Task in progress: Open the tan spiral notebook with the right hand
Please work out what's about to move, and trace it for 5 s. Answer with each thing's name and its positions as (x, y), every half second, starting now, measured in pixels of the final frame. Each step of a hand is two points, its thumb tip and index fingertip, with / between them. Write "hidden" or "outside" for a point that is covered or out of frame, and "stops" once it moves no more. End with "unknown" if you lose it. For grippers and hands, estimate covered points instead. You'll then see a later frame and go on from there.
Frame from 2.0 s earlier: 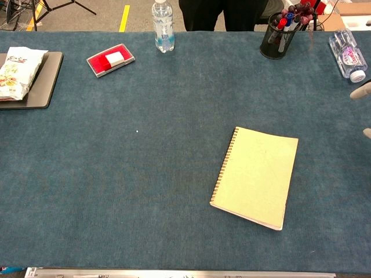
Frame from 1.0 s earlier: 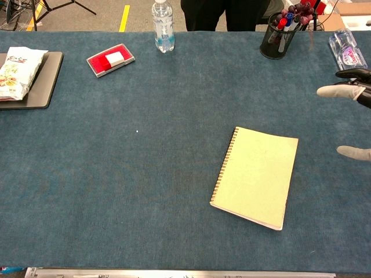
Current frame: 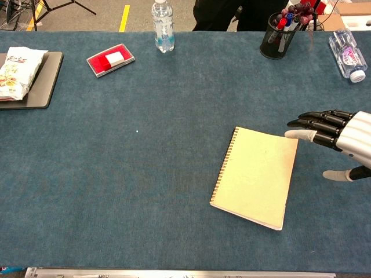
tan spiral notebook: (256, 177) (256, 177) (256, 177) (256, 177) (256, 177) (256, 177) (250, 175) (244, 173) (241, 171) (238, 169) (236, 167)
right robot hand: (323, 174)/(285, 134) (309, 185)/(271, 148) (296, 189)/(259, 153) (292, 189)/(255, 155) (290, 189)/(253, 154) (286, 188)/(251, 152) (281, 186)/(248, 148) (276, 181)/(245, 141) (274, 175)/(246, 136) (271, 176)/(243, 138) (269, 172)/(243, 141)

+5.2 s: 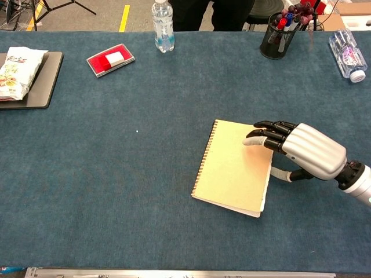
tan spiral notebook: (235, 167) (235, 167) (235, 167) (236, 167) (239, 168) (248, 169) (271, 173) (296, 182) (307, 188) stops
right robot hand: (268, 170)/(243, 142) (268, 171)/(243, 142) (268, 167)/(245, 148) (268, 163)/(257, 158) (270, 160)/(260, 158) (279, 157)/(269, 156) (303, 157)/(293, 158) (328, 161)/(319, 163) (329, 158)/(321, 159) (315, 148)/(307, 150) (296, 138)/(288, 141)

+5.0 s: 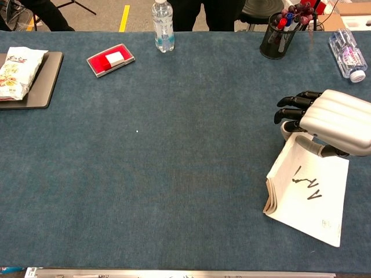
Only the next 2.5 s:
tan spiral notebook: (308, 186) (297, 179) (275, 178) stops
right robot hand: (296, 138)/(288, 141) (280, 137)/(244, 112) (271, 140)/(237, 98) (294, 129)/(267, 81) (325, 120)/(304, 68) outside

